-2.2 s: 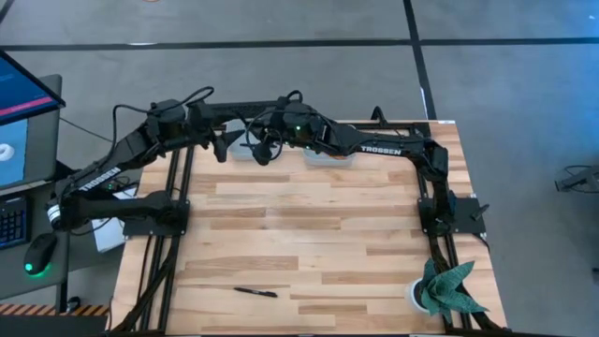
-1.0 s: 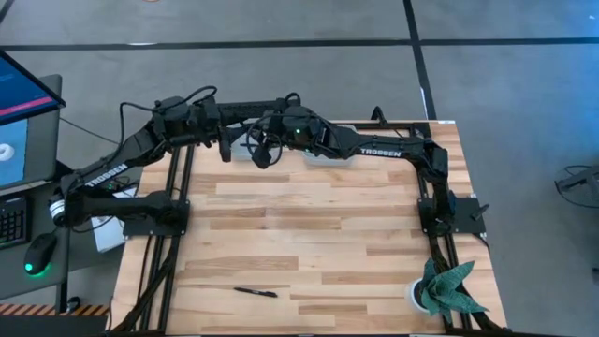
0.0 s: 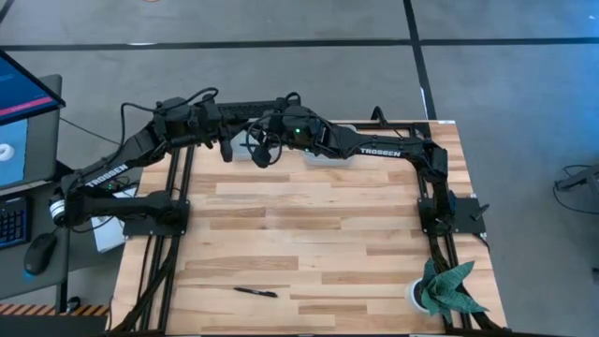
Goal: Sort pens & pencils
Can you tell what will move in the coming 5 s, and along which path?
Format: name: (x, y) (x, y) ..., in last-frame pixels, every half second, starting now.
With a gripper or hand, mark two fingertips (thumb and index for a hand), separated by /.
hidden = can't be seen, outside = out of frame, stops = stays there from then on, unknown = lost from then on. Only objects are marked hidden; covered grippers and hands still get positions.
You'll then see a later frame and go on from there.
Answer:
black pen: (249, 128) (249, 128) (249, 128) (249, 128) (249, 128) (249, 128) (252, 129) (255, 135) (259, 144) stops
robot's left gripper: (248, 118)/(249, 120) (248, 118)/(249, 120) (248, 117)/(249, 120) (248, 117)/(249, 120) (248, 117)/(249, 120) (247, 117)/(249, 120) (245, 116)/(247, 119) (245, 117)/(247, 120) (245, 121)/(246, 124) (247, 129)/(248, 131) (249, 137)/(250, 140)
robot's right gripper: (243, 130)/(245, 126) (243, 130)/(245, 126) (243, 130)/(245, 126) (243, 130)/(245, 126) (243, 130)/(245, 126) (244, 130)/(246, 125) (247, 131)/(251, 122) (261, 138)/(265, 131) (275, 149)/(279, 141) (286, 150)/(289, 142) (291, 147)/(295, 139)

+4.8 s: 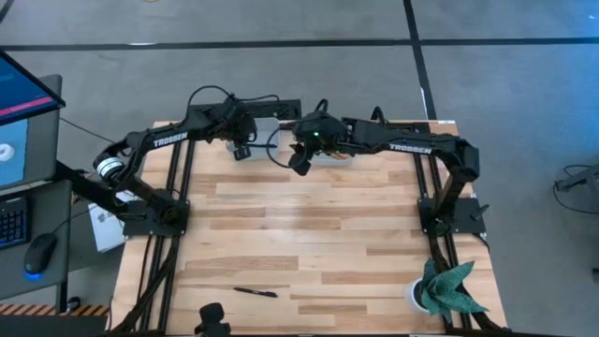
robot's left gripper: (249, 133)/(249, 136) (249, 139)/(250, 142) (245, 137)/(245, 139) (244, 136)/(245, 139) (244, 135)/(245, 140) (242, 118)/(244, 123) (239, 129)/(241, 134) (243, 162)/(244, 168) (249, 180)/(249, 194) (255, 199)/(257, 214) (262, 227)/(260, 242)
robot's right gripper: (290, 146)/(294, 139) (291, 149)/(295, 141) (293, 150)/(297, 143) (293, 150)/(297, 143) (293, 150)/(297, 143) (296, 151)/(299, 144) (295, 154)/(299, 147) (293, 163)/(297, 156) (299, 185)/(301, 176) (313, 208)/(314, 199) (317, 213)/(319, 204)

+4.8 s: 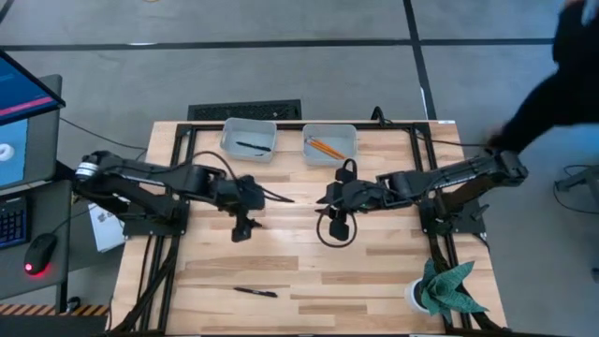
robot's left gripper: (262, 210)/(262, 225) (258, 245)/(255, 260) (252, 261)/(249, 277) (249, 268)/(246, 284) (249, 283)/(244, 299) (253, 275)/(251, 291) (254, 279)/(252, 295) (252, 279)/(249, 295) (252, 280)/(251, 286) (254, 275)/(253, 277) (258, 263)/(257, 265)

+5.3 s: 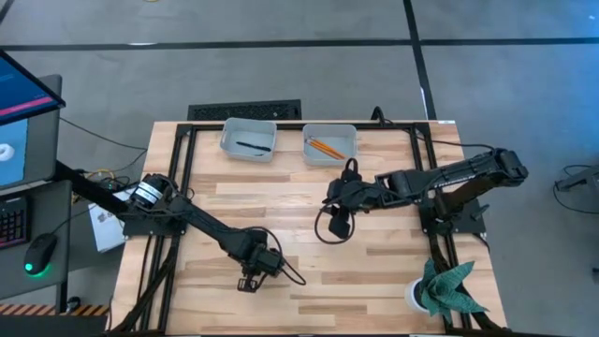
black pen: hidden hidden hidden hidden hidden (252, 153) (248, 132) (251, 136) stops
robot's left gripper: (257, 261)/(257, 263) (257, 260)/(257, 262) (256, 254)/(255, 257) (250, 226)/(250, 228) (248, 192)/(248, 194) (245, 155)/(246, 157) (243, 131)/(244, 133) (247, 141)/(247, 143) (251, 143)/(251, 144) stops
robot's right gripper: (321, 210)/(323, 202) (321, 210)/(323, 201) (321, 210)/(323, 202) (321, 210)/(323, 202) (321, 209)/(323, 200) (320, 194)/(322, 186) (320, 185)/(323, 178) stops

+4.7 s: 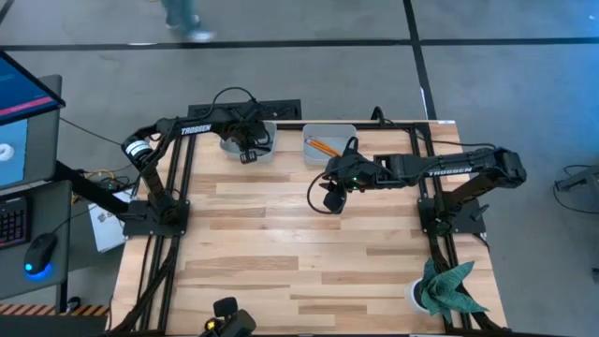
robot's left gripper: (251, 142)/(251, 145) (251, 141)/(251, 145) (254, 123)/(256, 127) (235, 110)/(237, 115) (223, 122)/(225, 127) (219, 131)/(222, 135) (216, 144)/(218, 148) (221, 155)/(223, 158) stops
robot's right gripper: (320, 185)/(323, 178) (320, 185)/(323, 178) (320, 185)/(323, 178) (319, 185)/(319, 176) (338, 175)/(338, 166) (365, 176)/(364, 167) (374, 182)/(373, 174) (376, 185)/(375, 177) (369, 191)/(368, 184) (367, 201)/(367, 196) (367, 202)/(367, 197)

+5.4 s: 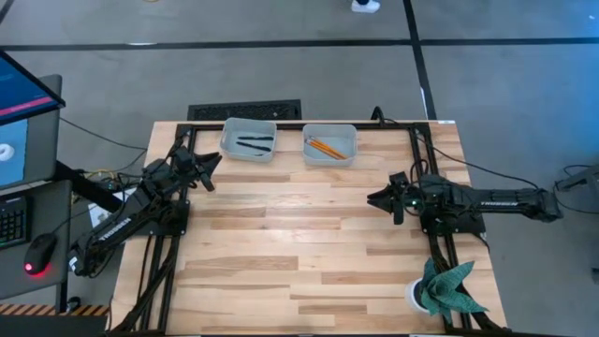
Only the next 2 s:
human hand: outside outside (9, 278)/(30, 262) (16, 263)/(35, 247) (19, 256)/(34, 241)

